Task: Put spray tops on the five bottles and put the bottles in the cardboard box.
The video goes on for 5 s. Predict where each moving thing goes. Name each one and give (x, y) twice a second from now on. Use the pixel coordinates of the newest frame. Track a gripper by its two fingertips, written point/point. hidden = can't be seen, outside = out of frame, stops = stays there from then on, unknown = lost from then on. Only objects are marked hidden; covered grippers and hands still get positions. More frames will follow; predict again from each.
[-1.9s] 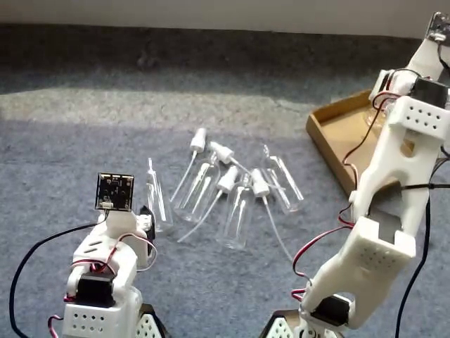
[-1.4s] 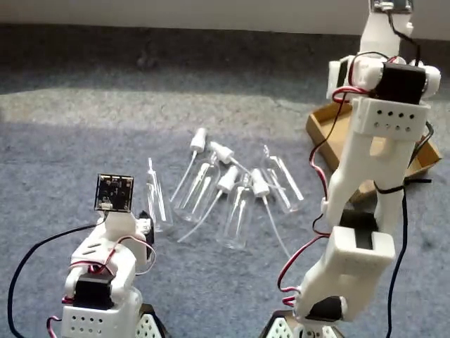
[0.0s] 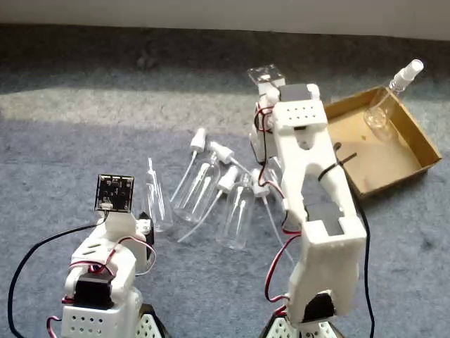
clear plastic bottle: (282, 182) (282, 182) hidden (289, 159) (300, 151) (312, 151) (316, 168) (313, 182) (307, 188) (302, 190) (300, 190)
left gripper: (129, 210)/(142, 212) (129, 210)/(142, 212) (129, 210)/(142, 212) (129, 210)/(142, 212) (129, 210)/(142, 212) (130, 206)/(142, 208) (130, 197)/(143, 198) (124, 197)/(136, 199) (115, 182)/(128, 184) (118, 159)/(131, 162) (136, 145)/(153, 149)
right gripper: (264, 171)/(294, 163) (266, 181)/(294, 171) (270, 183)/(292, 175) (275, 169)/(296, 162) (288, 149)/(311, 143) (298, 145)/(324, 139) (298, 160)/(329, 153) (292, 175)/(327, 169) (286, 181)/(321, 176) (283, 183)/(317, 178) (280, 182)/(314, 179)

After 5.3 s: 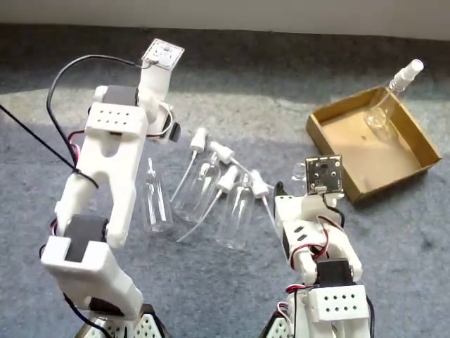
clear plastic bottle: (299, 190) (299, 190) (299, 190) (299, 190) (299, 190) (299, 185) (292, 181) (279, 179) (266, 177) (244, 184) (247, 175)
white spray top with tube: (193, 155) (193, 155) (188, 155) (178, 149) hidden hidden hidden hidden (179, 125) (176, 110) (181, 113)
clear plastic bottle: (238, 213) (238, 213) (238, 213) (238, 213) (238, 213) (238, 213) (237, 214) (237, 214) (236, 214) (217, 213) (229, 218)
left gripper: (144, 138)/(167, 143) (175, 136)/(200, 144) (189, 137)/(204, 144) (181, 131)/(194, 137) (165, 107)/(179, 112) (153, 90)/(168, 94) (156, 91)/(171, 95) (166, 99)/(183, 104) (177, 108)/(195, 113) (166, 89)/(190, 92) (170, 92)/(195, 94)
right gripper: (279, 182)/(314, 179) (279, 182)/(314, 179) (279, 182)/(314, 179) (279, 182)/(314, 179) (279, 182)/(314, 179) (280, 175)/(315, 173) (273, 170)/(307, 166) (260, 170)/(293, 162) (247, 169)/(279, 158) (224, 179)/(255, 164) (226, 168)/(259, 151)

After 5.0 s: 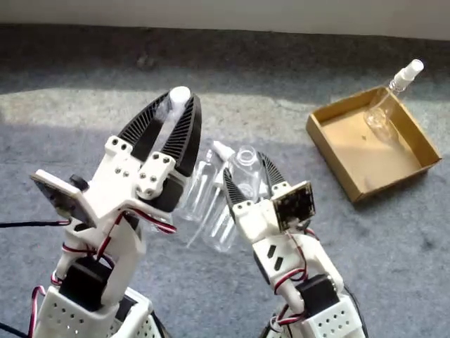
clear plastic bottle: (247, 175) (246, 180) (246, 183) stops
white spray top with tube: (181, 113) (214, 103) (248, 101) (239, 93) (247, 92) (249, 116) (247, 139) (244, 157) (247, 164) stops
left gripper: (170, 92)/(195, 94) (201, 81)/(228, 87) (236, 77)/(263, 85) (226, 67)/(253, 73) (237, 68)/(262, 74) (240, 96)/(263, 103) (239, 121)/(259, 127) (236, 140)/(256, 147) (242, 147)/(261, 158) (238, 148)/(265, 164) (225, 154)/(251, 170)
right gripper: (226, 168)/(259, 151) (227, 176)/(259, 158) (228, 180)/(259, 162) stops

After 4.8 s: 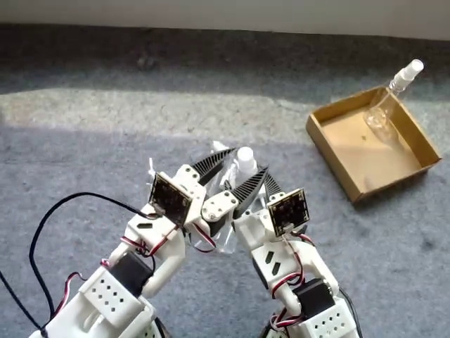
clear plastic bottle: (246, 186) (246, 186) (266, 183) (301, 173) (344, 152) (371, 127) (369, 114) (363, 111) (360, 107) (358, 109) (358, 112)
white spray top with tube: (246, 165) (246, 165) (266, 161) (305, 154) (353, 133) (383, 106) (380, 94) (372, 91) (369, 85) (367, 88) (368, 89)
left gripper: (236, 148)/(268, 167) (209, 162)/(225, 174) (156, 158)/(167, 161) (130, 181)/(142, 181) (126, 205)/(138, 206) (129, 216)/(142, 218) stops
right gripper: (226, 180)/(259, 165) (226, 180)/(258, 165) (245, 174)/(280, 164) (280, 161)/(319, 156) (325, 135)/(369, 136) (355, 108)/(397, 112) (355, 99)/(392, 102) (349, 97)/(383, 101) (348, 91)/(380, 95) (346, 93)/(379, 97) (346, 95)/(380, 100)

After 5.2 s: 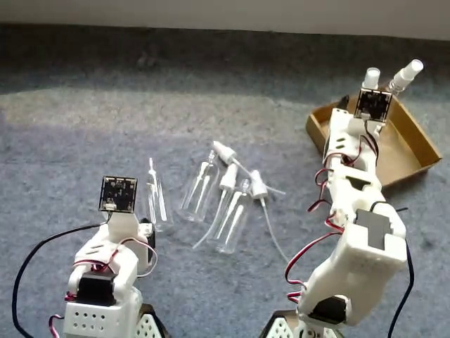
clear plastic bottle: (232, 218) (232, 218) (232, 218) (232, 218) (232, 218) (232, 218) (232, 218) (232, 218) (232, 219) (240, 218) (247, 203)
left gripper: (131, 216)/(144, 218) (131, 216)/(144, 218) (131, 216)/(144, 218) (131, 216)/(144, 218) (128, 216)/(141, 219) (124, 217)/(136, 219) (123, 217)/(135, 219) (119, 220)/(132, 222) stops
right gripper: (347, 95)/(381, 101) (347, 96)/(388, 106) (347, 97)/(389, 109) (349, 96)/(392, 107) (344, 110)/(387, 118) (336, 127)/(379, 132) (279, 166)/(320, 168) (238, 192)/(275, 193) (218, 212)/(251, 211) (223, 219)/(252, 216) (233, 205)/(258, 201)

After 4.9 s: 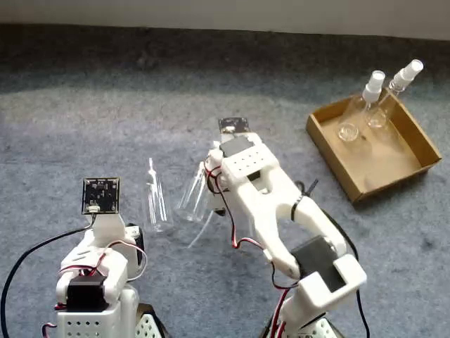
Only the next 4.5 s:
clear plastic bottle: (239, 208) (280, 179) (314, 201) (315, 205) (316, 208) (316, 209) (316, 208) (316, 206) (316, 206) (319, 199)
right gripper: (224, 212)/(250, 208) (266, 179)/(293, 174) (300, 202)/(326, 196) (302, 206)/(326, 199) (303, 210)/(327, 202) (304, 211)/(328, 203) (304, 209)/(328, 201) (304, 206)/(328, 199) (303, 206)/(327, 198) (307, 199)/(331, 192)

